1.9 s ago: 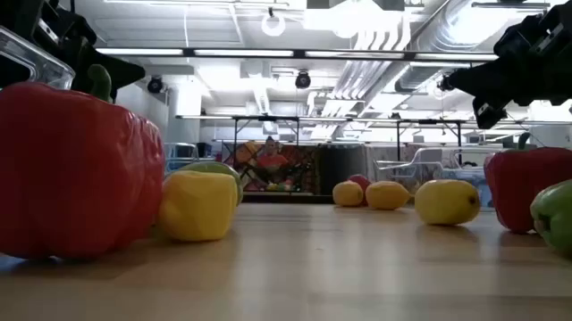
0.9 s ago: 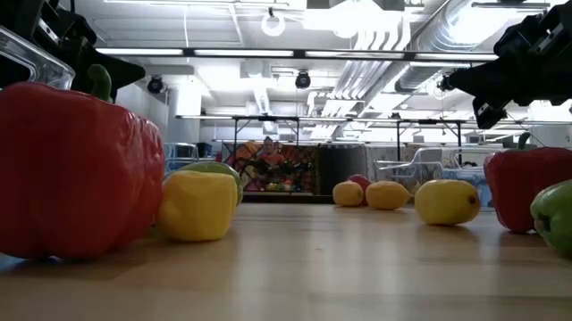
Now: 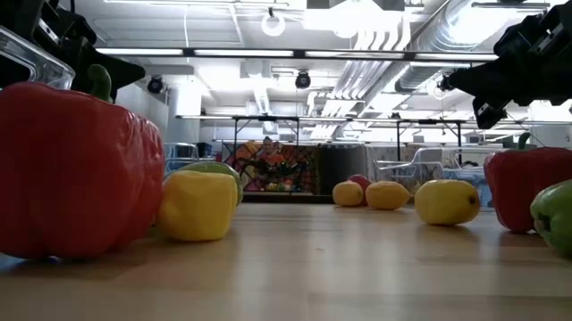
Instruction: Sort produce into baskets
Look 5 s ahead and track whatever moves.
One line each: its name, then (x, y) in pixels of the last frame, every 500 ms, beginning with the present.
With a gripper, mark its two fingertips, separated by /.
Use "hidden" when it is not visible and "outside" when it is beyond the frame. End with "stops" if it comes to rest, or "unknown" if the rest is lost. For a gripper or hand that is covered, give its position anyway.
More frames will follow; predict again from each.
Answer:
robot's left gripper: (142, 63)/(142, 63) (142, 63)/(142, 63) (142, 63)/(142, 63) (142, 58)/(142, 58) outside outside (213, 42)/outside (196, 119)/(179, 89) (206, 133)/(184, 111) (204, 139)/(185, 114) (203, 187)/(184, 183)

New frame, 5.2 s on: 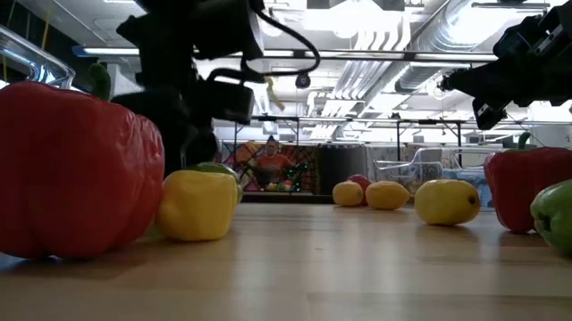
green papaya: (200, 189) (185, 162) (170, 135) (159, 121) (166, 159) hidden hidden hidden hidden hidden hidden
robot's left gripper: (200, 200)/(178, 201) (223, 130)/(215, 121) (169, 83)/(184, 84) (157, 114)/(173, 115) (167, 110)/(185, 103) (214, 56)/(234, 28) outside outside outside outside outside
robot's right gripper: (448, 85)/(448, 85) (448, 85)/(448, 85) (448, 85)/(448, 85) (448, 85)/(448, 85) (448, 85)/(448, 85) (448, 85)/(448, 85) (454, 18)/(454, 19) outside outside outside/(398, 1) outside/(495, 61)

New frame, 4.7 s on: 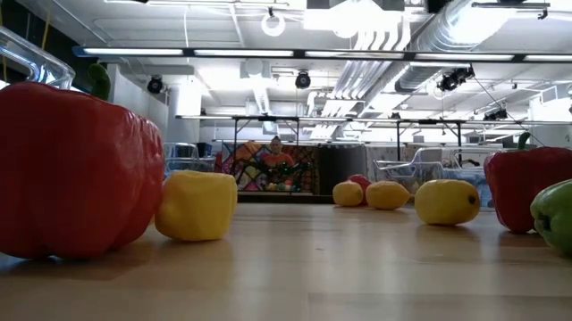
green papaya: (563, 218) (563, 218) (563, 218) (566, 216) (570, 215) (541, 152) (366, 84) (222, 87) (190, 106) (184, 113) hidden
robot's right gripper: outside/(441, 15) outside/(570, 95) outside outside outside outside (322, 73)/(328, 77) (182, 82)/(202, 99) (165, 100)/(183, 121) (166, 97)/(190, 121) (171, 82)/(189, 108)

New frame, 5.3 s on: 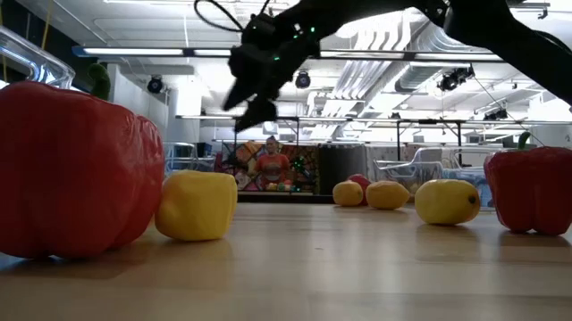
robot's left gripper: outside (181, 4)/outside (215, 85)/(160, 46) (190, 159)/(160, 131) (192, 155)/(138, 121) (189, 174)/(126, 147) (195, 183)/(132, 162) (238, 143)/(202, 129) (189, 141)/(170, 106) (103, 169)/(114, 161) (90, 175)/(111, 171)
robot's right gripper: (234, 111)/(243, 133) (338, 101)/(346, 126) (413, 65)/(438, 104) (421, 81)/(438, 112) (413, 84)/(431, 109) (408, 79)/(426, 106) (408, 79)/(427, 106) (405, 80)/(425, 105) (407, 81)/(426, 106) (406, 82)/(424, 104) (405, 83)/(423, 103)

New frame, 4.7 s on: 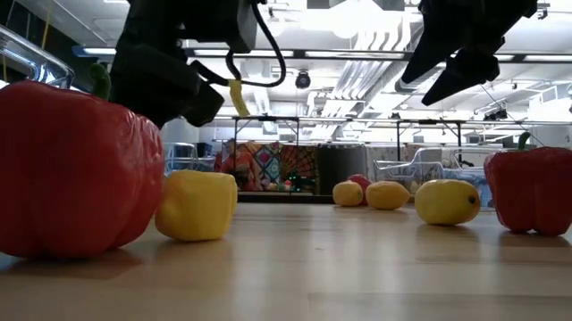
yellow lemon with dark tip: (447, 202) (447, 202) (447, 202) (447, 202) (447, 202) (447, 202) (447, 202) (447, 202) (447, 202) (447, 202) (391, 154)
robot's left gripper: (102, 169)/(121, 163) (77, 188)/(101, 184) (81, 188)/(95, 185) (165, 72)/(170, 53) outside outside outside (192, 32)/outside (206, 1)/outside outside outside
robot's right gripper: (404, 82)/(423, 103) (405, 83)/(423, 103) (407, 86)/(425, 104) (408, 87)/(426, 105) (413, 87)/(429, 108) (413, 77)/(422, 103) (409, 72)/(416, 98) (428, 79)/(441, 112) (439, 129)/(469, 147) (423, 190)/(461, 196) (428, 203)/(449, 204)

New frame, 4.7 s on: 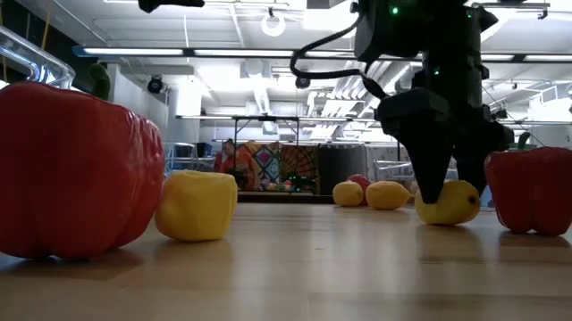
yellow lemon with dark tip: (447, 202) (353, 122) (259, 41) (116, 2) hidden hidden hidden hidden hidden hidden hidden
robot's right gripper: (430, 203)/(468, 206) (414, 189)/(424, 192) (261, 16)/(268, 40) outside/(109, 4) outside outside (180, 31)/(193, 85) (339, 40)/(341, 100) outside/(356, 67) (408, 65)/(432, 97) (453, 67)/(462, 102)

